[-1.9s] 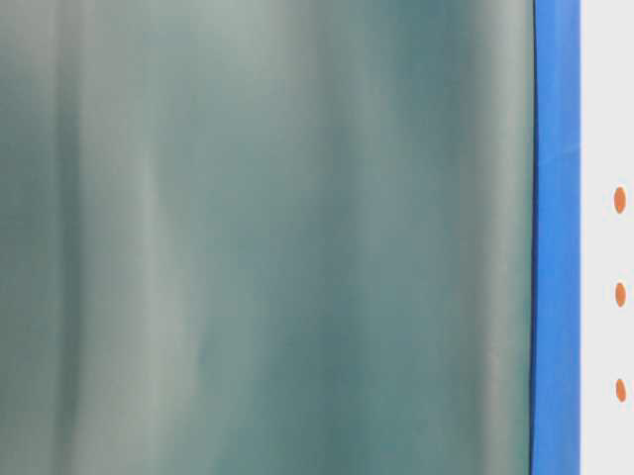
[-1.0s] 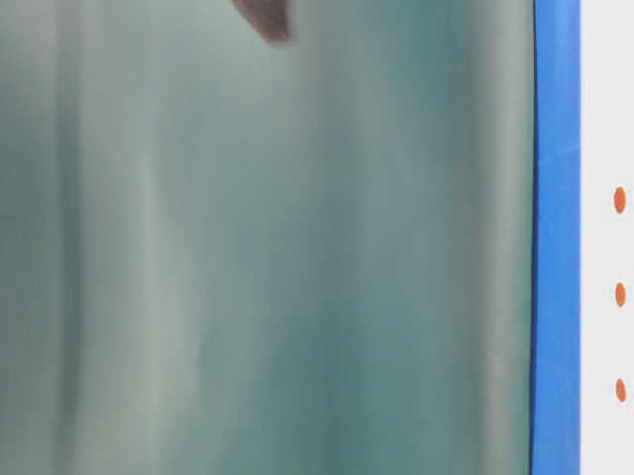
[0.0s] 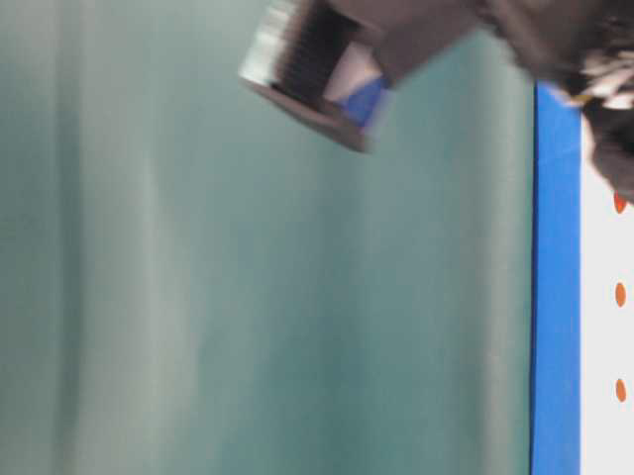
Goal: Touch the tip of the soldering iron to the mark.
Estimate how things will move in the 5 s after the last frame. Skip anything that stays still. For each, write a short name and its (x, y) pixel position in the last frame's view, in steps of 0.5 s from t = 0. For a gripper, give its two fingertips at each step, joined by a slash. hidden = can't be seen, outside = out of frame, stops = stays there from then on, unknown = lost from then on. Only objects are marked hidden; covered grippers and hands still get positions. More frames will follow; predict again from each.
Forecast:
red-handled soldering iron: hidden hidden hidden hidden (446, 252) (449, 253) (451, 246) (429, 237) (471, 190) (482, 179) (480, 180)
black robot gripper: outside outside outside outside (485, 208)/(466, 219) (484, 209)/(466, 219) (474, 212)/(458, 220) (448, 209)/(435, 216) (486, 158)/(474, 166) (496, 145)/(484, 153) (494, 146)/(482, 154)

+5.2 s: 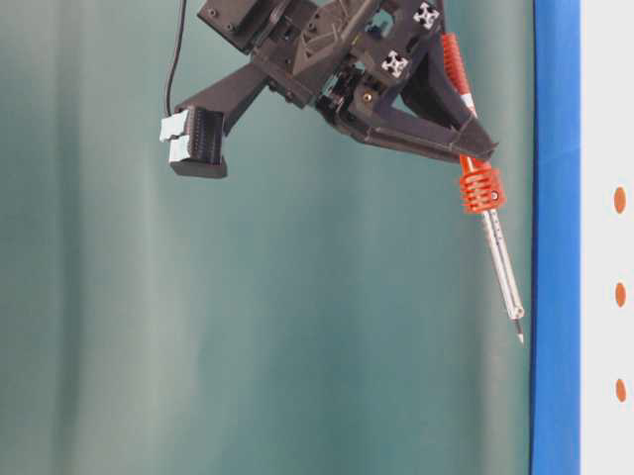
red-handled soldering iron: (479, 181) (479, 181) (529, 207) (568, 226) (577, 231) (577, 231) (571, 230) (541, 224) (448, 220) (432, 189) (436, 166)
black robot gripper: (493, 147)/(481, 155) (493, 147)/(481, 155) (541, 179)/(529, 186) (582, 194)/(569, 201) (591, 198)/(579, 204) (591, 198)/(579, 204) (586, 197)/(573, 203) (555, 190)/(543, 197) (464, 187)/(452, 194) (448, 156)/(436, 163) (451, 132)/(439, 140)

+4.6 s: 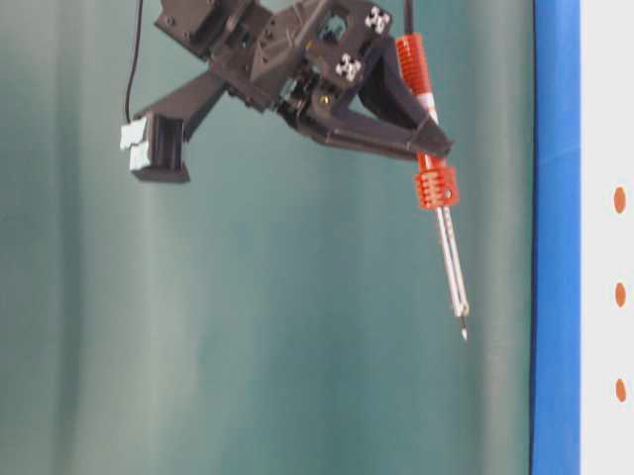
red-handled soldering iron: (435, 180) (436, 161) (437, 143) (449, 128) (509, 133) (569, 137) (579, 139) (579, 139) (579, 137) (523, 138) (424, 142)
black robot gripper: (450, 147)/(438, 154) (451, 128)/(439, 136) (452, 109)/(440, 117) (464, 94)/(452, 103) (523, 97)/(511, 106) (582, 101)/(569, 110) (594, 102)/(580, 111) (594, 102)/(580, 111) (595, 100)/(581, 109) (538, 101)/(525, 110) (438, 106)/(426, 115)

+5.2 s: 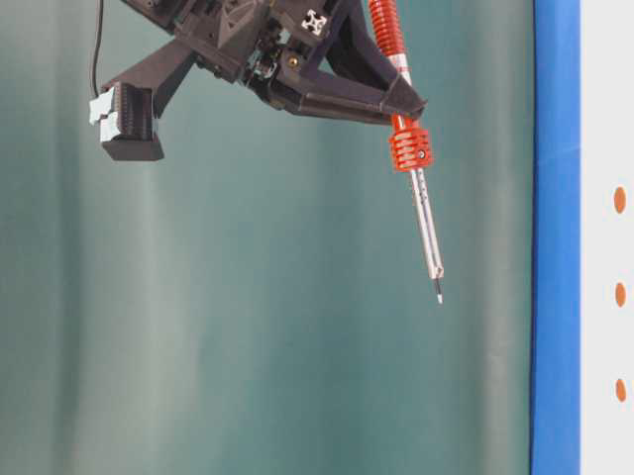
red-handled soldering iron: (409, 142) (406, 78) (411, 50) (448, 48) (517, 46) (580, 45) (580, 45) (580, 45) (582, 44) (542, 48) (475, 56)
black robot gripper: (423, 107)/(411, 116) (420, 39)/(408, 49) (425, 7)/(413, 19) (461, 6)/(448, 17) (528, 4)/(516, 15) (590, 3)/(578, 14) (592, 3)/(579, 14) (592, 3)/(579, 14) (594, 2)/(580, 13) (556, 6)/(542, 17) (497, 12)/(483, 23)

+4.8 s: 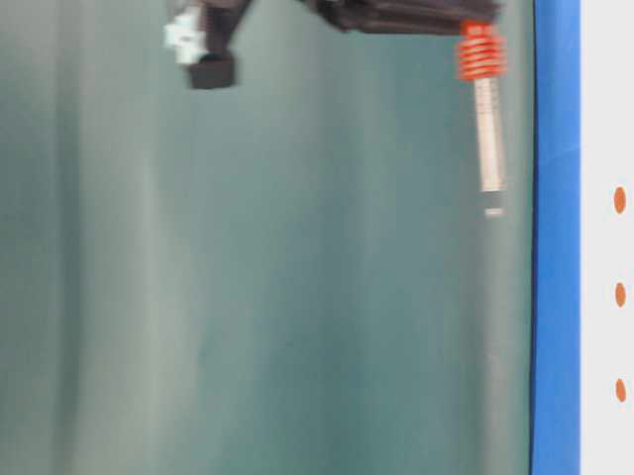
red-handled soldering iron: (480, 53) (467, 60) (453, 66) (470, 75) (510, 144) (558, 234) (629, 228) hidden hidden hidden hidden
black robot gripper: (497, 12)/(483, 23) outside outside outside outside (585, 194)/(571, 207) (632, 233)/(632, 244) outside outside outside (632, 223)/(632, 259)

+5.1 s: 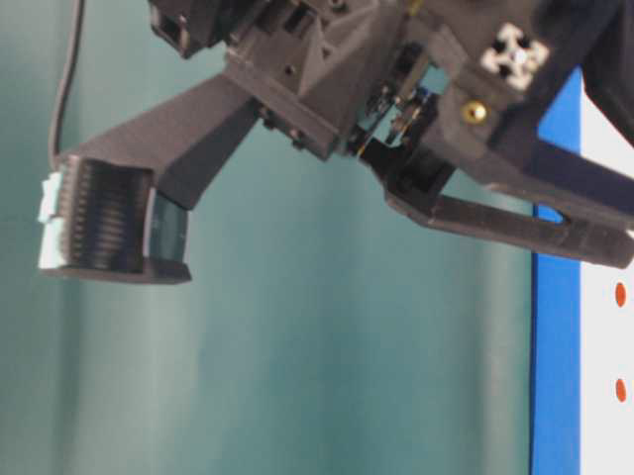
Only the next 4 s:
black robot gripper: (632, 218)/(628, 257) (542, 212)/(530, 230) outside outside outside outside outside outside outside

